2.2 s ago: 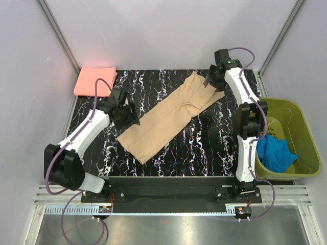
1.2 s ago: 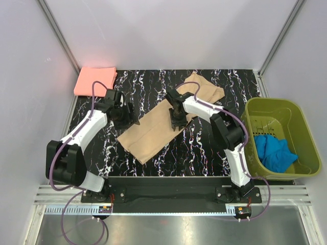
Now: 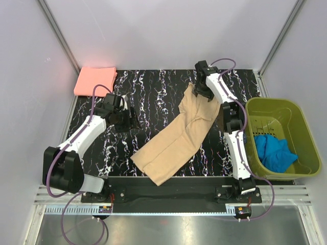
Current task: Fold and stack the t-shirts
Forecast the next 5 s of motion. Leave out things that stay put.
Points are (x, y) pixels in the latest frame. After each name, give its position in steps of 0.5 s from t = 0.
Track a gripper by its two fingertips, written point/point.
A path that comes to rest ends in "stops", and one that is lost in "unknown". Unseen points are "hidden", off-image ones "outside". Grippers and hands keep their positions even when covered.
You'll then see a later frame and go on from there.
tan t-shirt: (180, 135) (177, 130) (177, 128) (177, 128) (181, 130) (183, 133) (180, 132) (180, 132) (179, 130) (176, 125) (176, 125)
robot's left gripper: (129, 131)/(141, 128) (131, 132)/(142, 130) (148, 139)/(161, 141) (156, 144)/(169, 147) (164, 151)/(176, 152) (173, 160)/(184, 158) (166, 153)/(180, 152) (149, 132)/(161, 130) (135, 134)/(147, 131) (130, 142)/(142, 139) (145, 153)/(156, 151)
robot's right gripper: (197, 97)/(208, 101) (193, 90)/(205, 93) (192, 76)/(205, 81) (200, 102)/(215, 107) (191, 94)/(204, 98) (177, 94)/(189, 95) (169, 89)/(181, 90) (184, 93)/(200, 96) (172, 121)/(187, 119) (167, 107)/(180, 107) (172, 110)/(187, 110)

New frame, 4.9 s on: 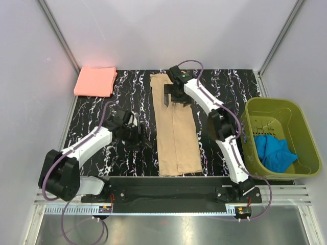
tan t-shirt: (176, 125) (176, 125) (176, 125) (176, 125) (176, 125) (176, 125) (175, 126) (173, 129) (173, 121) (173, 112) (173, 109)
robot's left gripper: (140, 150)/(151, 147) (155, 163)/(162, 161) (158, 172)/(166, 169) (160, 173)/(167, 170) (159, 176)/(166, 173) (159, 176)/(164, 174) (159, 175)/(159, 175) (150, 182)/(150, 182) (161, 163)/(161, 163) (158, 126)/(158, 126) (156, 114)/(156, 114)
robot's right gripper: (168, 106)/(183, 106) (190, 148)/(203, 149) (195, 162)/(206, 164) (196, 166)/(205, 168) (195, 168)/(203, 170) (197, 167)/(204, 169) (198, 169)/(198, 169) (198, 175)/(198, 175) (192, 162)/(192, 162) (190, 122)/(190, 122) (189, 109)/(189, 109)

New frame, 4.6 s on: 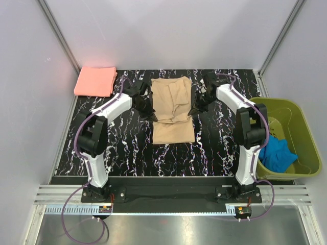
robot's left gripper: (157, 120)/(157, 120) (157, 114)/(157, 114) (152, 112)/(158, 109) (162, 114)/(165, 113) (163, 127)/(164, 126) (160, 135)/(162, 135) (162, 133)/(165, 132) (159, 141)/(161, 140) (159, 141)/(161, 140) (159, 139)/(165, 137) (159, 107)/(161, 105)
robot's right gripper: (189, 116)/(189, 116) (190, 110)/(190, 110) (188, 104)/(192, 107) (186, 109)/(188, 111) (180, 120)/(180, 120) (174, 136)/(174, 136) (174, 135)/(174, 135) (171, 138)/(171, 138) (189, 139)/(189, 139) (194, 129)/(194, 129) (180, 102)/(180, 102)

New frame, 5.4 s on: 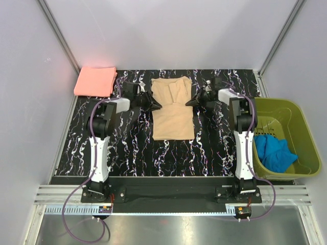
tan t-shirt: (173, 109) (173, 109) (173, 109) (173, 109) (173, 109) (173, 109) (173, 109) (172, 114) (170, 128) (170, 142) (170, 134)
robot's left gripper: (160, 108)/(161, 106) (150, 104)/(159, 99) (150, 142)/(157, 138) (149, 143)/(157, 137) (152, 141)/(157, 136) (154, 140)/(156, 138) (154, 140)/(156, 138) (155, 139)/(155, 139) (151, 162)/(151, 162) (149, 182)/(149, 182) (149, 143)/(149, 143)
robot's right gripper: (186, 105)/(186, 105) (194, 100)/(198, 103) (191, 126)/(199, 132) (191, 135)/(200, 141) (190, 133)/(199, 140) (190, 134)/(198, 140) (189, 134)/(195, 138) (191, 137)/(191, 137) (190, 160)/(190, 160) (191, 180)/(191, 180) (185, 148)/(185, 148)

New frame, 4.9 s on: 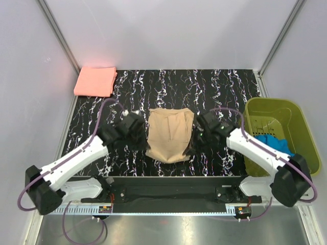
tan t-shirt: (170, 135) (169, 129) (170, 124) (170, 119) (172, 115) (172, 115) (172, 115) (172, 115) (172, 115) (171, 116) (174, 122)
robot's left gripper: (149, 148)/(149, 148) (146, 119)/(146, 119) (153, 110)/(153, 110) (153, 99)/(154, 99) (146, 95)/(154, 93) (163, 107)/(165, 106) (161, 110)/(164, 108) (157, 121)/(159, 120) (155, 124)/(157, 123) (167, 121)/(169, 120) (174, 134)/(180, 133)
robot's right gripper: (184, 154)/(184, 154) (186, 126)/(186, 126) (190, 118)/(190, 118) (189, 104)/(189, 104) (193, 100)/(199, 104) (185, 101)/(185, 101) (189, 99)/(190, 100) (174, 119)/(174, 119) (184, 128)/(184, 128) (181, 130)/(181, 130) (195, 134)/(195, 134)

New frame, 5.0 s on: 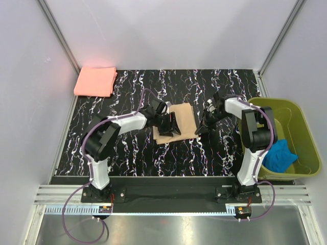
robot's left gripper: (173, 135)/(180, 133) (139, 119)/(153, 114) (142, 122)/(155, 118) (146, 116)/(158, 112) (119, 108)/(134, 101) (105, 133)/(116, 122) (111, 135)/(121, 123) (133, 135)/(140, 123) (151, 124)/(157, 112) (153, 118)/(159, 105) (157, 112)/(159, 109)
robot's right gripper: (196, 134)/(196, 134) (183, 125)/(193, 128) (186, 127)/(198, 130) (186, 130)/(198, 133) (165, 142)/(175, 129) (166, 146)/(168, 135) (161, 138)/(161, 137) (161, 129)/(161, 129) (164, 126)/(164, 126) (162, 119)/(162, 119) (161, 121)/(162, 119)

